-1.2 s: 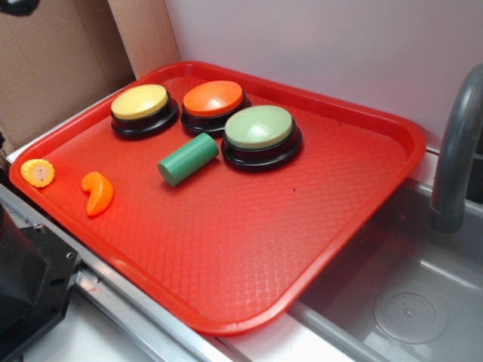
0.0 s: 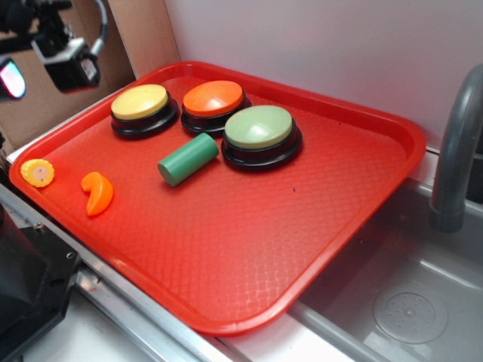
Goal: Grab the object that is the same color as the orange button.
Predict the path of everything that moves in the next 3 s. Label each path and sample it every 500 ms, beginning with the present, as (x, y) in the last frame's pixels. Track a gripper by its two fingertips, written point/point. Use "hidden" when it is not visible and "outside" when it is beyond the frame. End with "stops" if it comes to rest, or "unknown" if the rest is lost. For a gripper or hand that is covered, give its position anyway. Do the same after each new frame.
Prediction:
orange toy fruit slice: (98, 192) (98, 192) (101, 192) (108, 190) (111, 190) (111, 189) (106, 177)
robot's right gripper: (22, 97)/(81, 87) (60, 151)/(117, 139) (83, 189)/(138, 177) (98, 200)/(149, 185) (107, 200)/(139, 190) (107, 201)/(137, 191) (103, 178)/(133, 170)

